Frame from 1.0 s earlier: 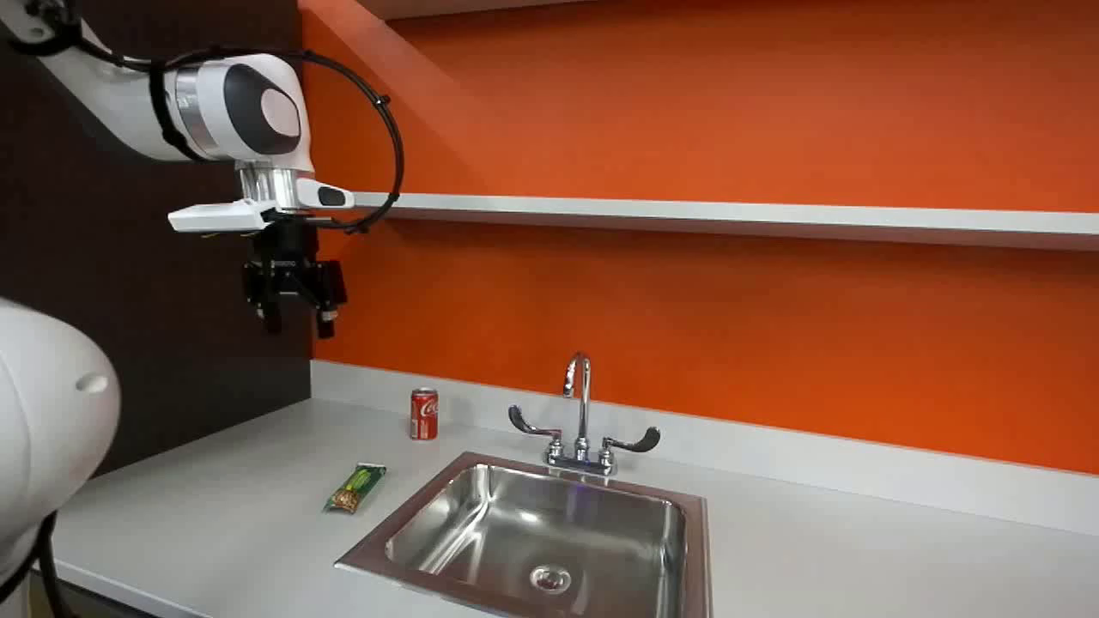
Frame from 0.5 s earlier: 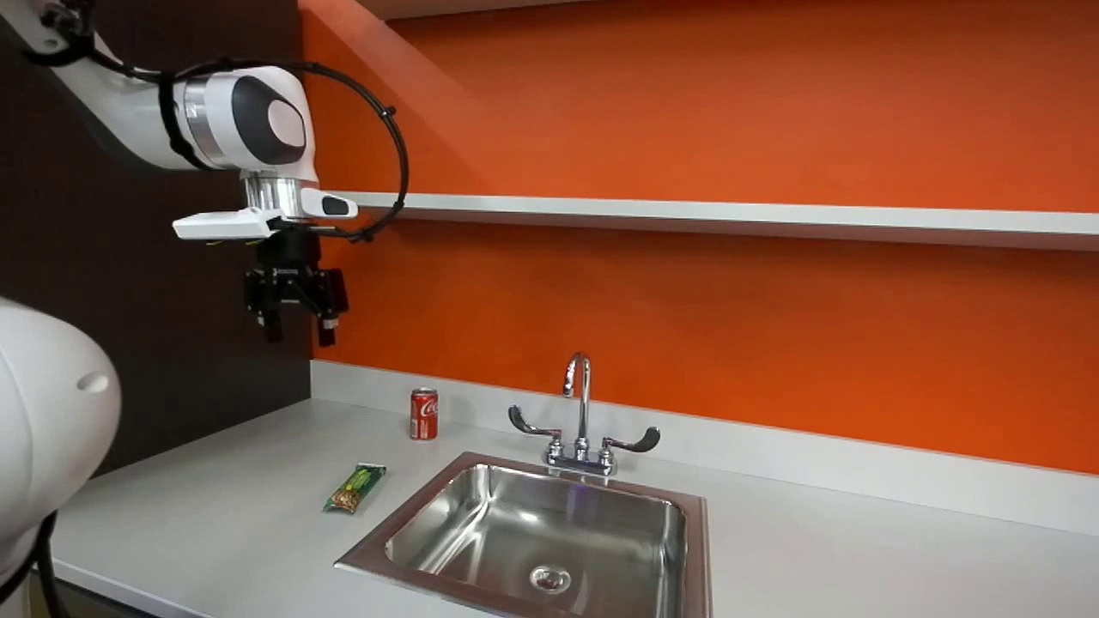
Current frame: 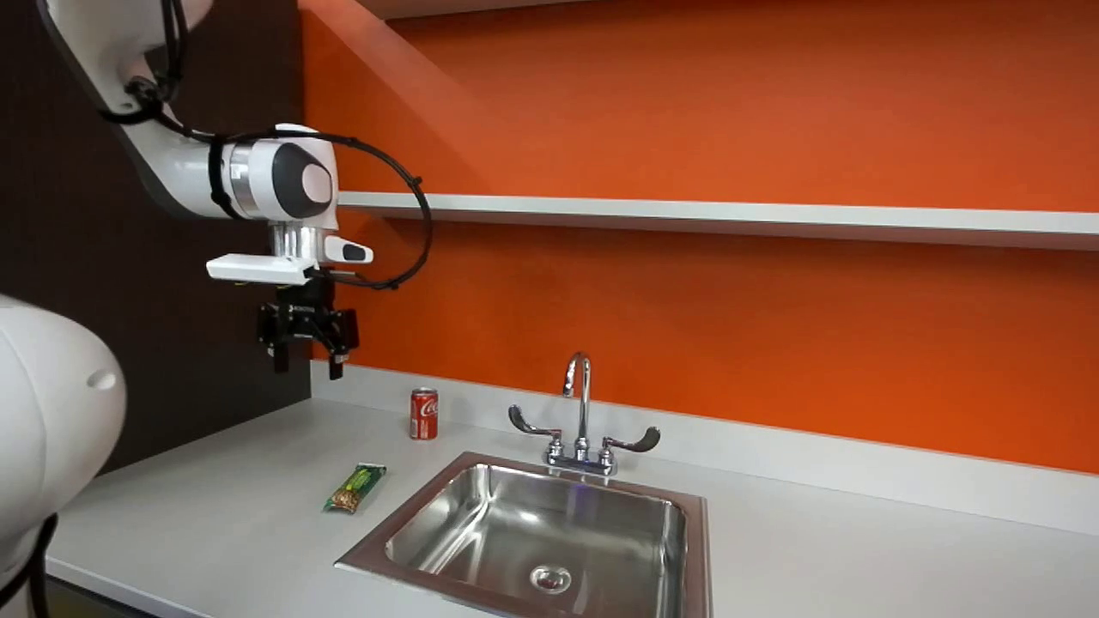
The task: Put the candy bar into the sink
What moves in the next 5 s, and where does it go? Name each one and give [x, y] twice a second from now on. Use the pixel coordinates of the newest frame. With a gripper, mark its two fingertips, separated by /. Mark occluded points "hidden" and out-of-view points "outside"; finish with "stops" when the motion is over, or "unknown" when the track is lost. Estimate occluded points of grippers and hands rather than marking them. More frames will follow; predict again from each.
green candy bar: [355, 488] [355, 488] [355, 488] [355, 488] [355, 488] [354, 488] [353, 483] [355, 465] [366, 451] [399, 450] [433, 449]
gripper: [338, 378]/[286, 373] [355, 408]/[305, 402] [361, 444]/[312, 437] [362, 473]/[312, 468] [372, 483]/[322, 481] [378, 485]/[330, 483] [369, 486]/[346, 485] [372, 476]/[351, 475] [377, 446]/[356, 445] [400, 435]/[380, 432] [446, 443]/[428, 438]

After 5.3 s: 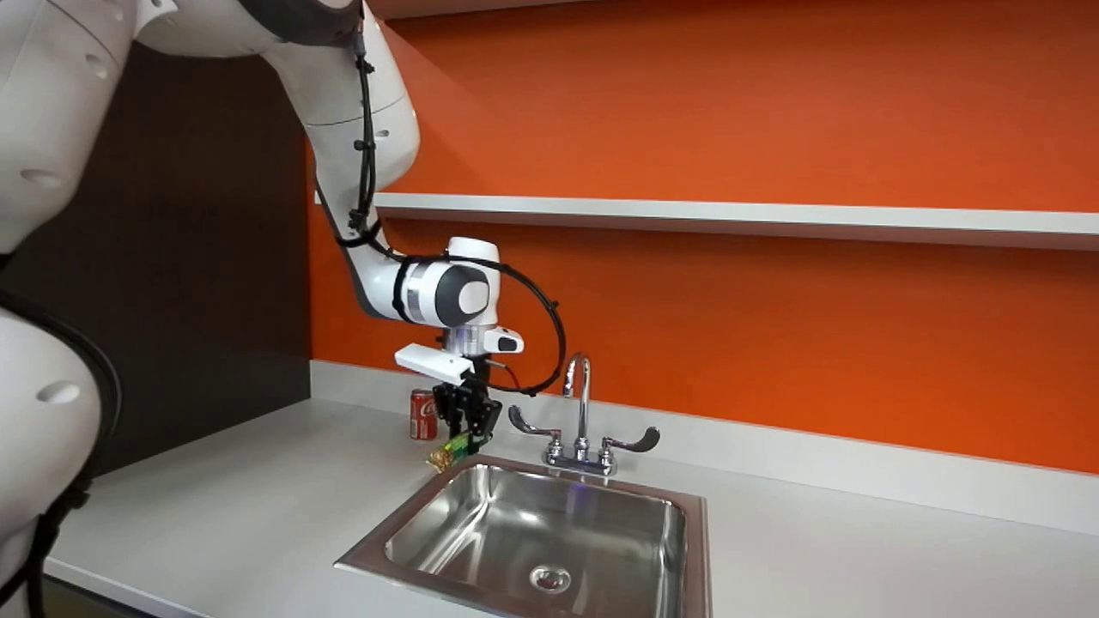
green candy bar: [455, 448] [477, 471] [489, 500] [493, 527] [489, 548] [487, 557] [490, 562] [497, 565] stops
gripper: [473, 453]/[456, 446] [499, 475]/[483, 466] [512, 505]/[497, 494] [518, 531]/[503, 520] [514, 553]/[498, 542] [510, 563]/[494, 552] [511, 566]/[491, 551] [517, 554]/[484, 531] [493, 535]/[459, 513] [458, 515]/[423, 494] [428, 481]/[385, 467]

